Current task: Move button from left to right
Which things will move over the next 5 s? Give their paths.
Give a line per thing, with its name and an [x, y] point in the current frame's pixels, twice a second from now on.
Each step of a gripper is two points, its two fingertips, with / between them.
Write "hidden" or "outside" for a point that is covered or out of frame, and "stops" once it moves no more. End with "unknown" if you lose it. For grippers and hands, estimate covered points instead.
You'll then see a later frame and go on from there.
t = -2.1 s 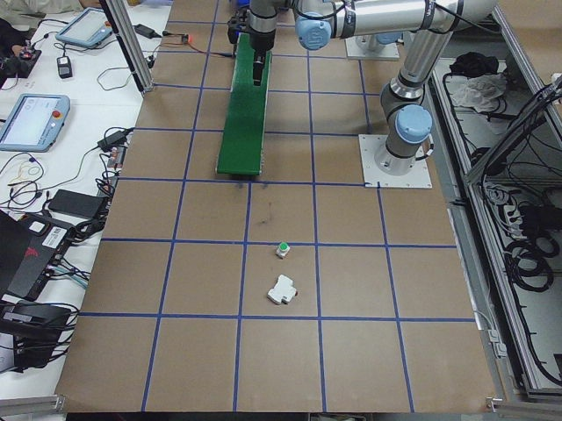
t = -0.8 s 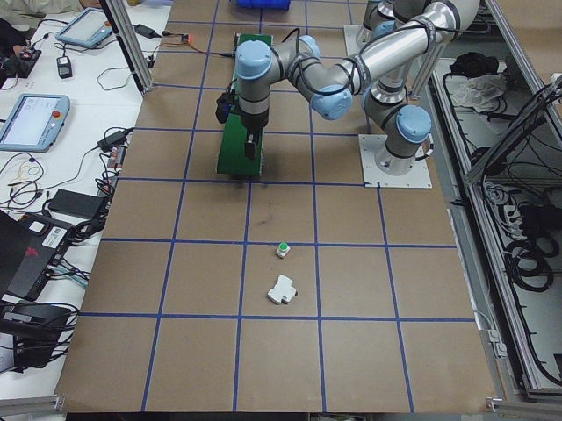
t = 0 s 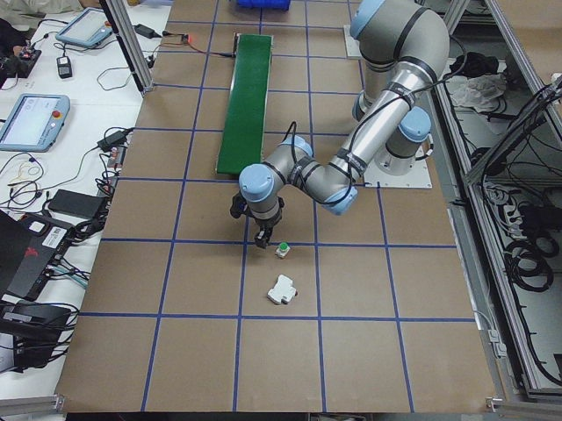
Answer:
green push button: [283, 250] [283, 250] [283, 250] [284, 249] [285, 248] [281, 231] [270, 193] [257, 167] [246, 148] [242, 151] [239, 152]
robot gripper: [260, 246]/[265, 239] [261, 255]/[268, 250] [264, 261]/[272, 257] [268, 259]/[277, 254] [273, 257]/[282, 252] [273, 241]/[280, 234] [266, 204]/[269, 197] [256, 177]/[255, 170] [247, 157]/[244, 150] [243, 159]/[241, 152] [240, 159]/[239, 153]

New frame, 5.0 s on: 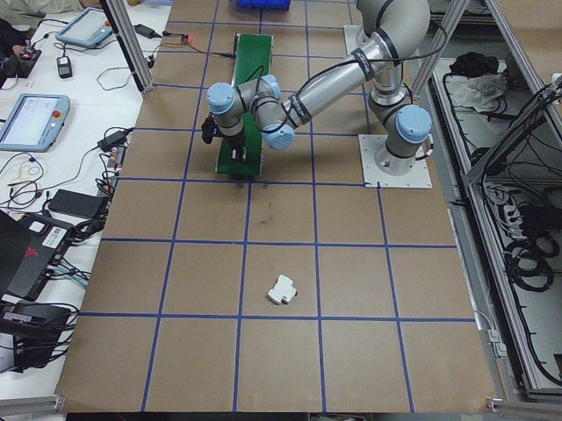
green push button: [239, 153] [242, 135] [245, 116] [247, 104] [248, 96] hidden hidden hidden hidden hidden hidden
robot gripper: [240, 160]/[239, 154] [248, 137]/[247, 130] [255, 114]/[255, 108] stops

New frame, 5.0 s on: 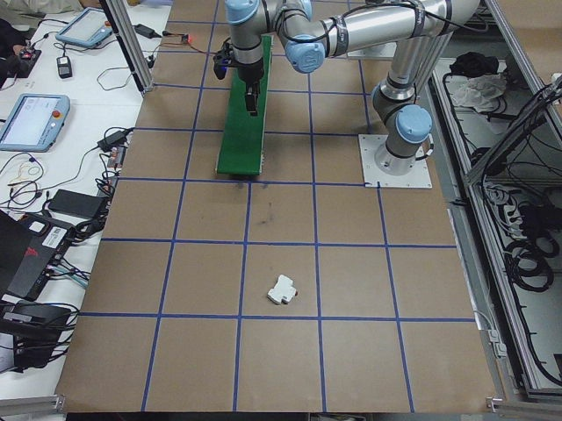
robot gripper: [253, 116]/[253, 110] [254, 115]/[253, 109] [254, 115]/[253, 109] [254, 115]/[254, 109] [255, 114]/[254, 108] [256, 114]/[255, 108] [256, 113]/[256, 107] [257, 114]/[256, 108] [257, 112]/[256, 106] [257, 107]/[256, 101] [257, 103]/[256, 97]

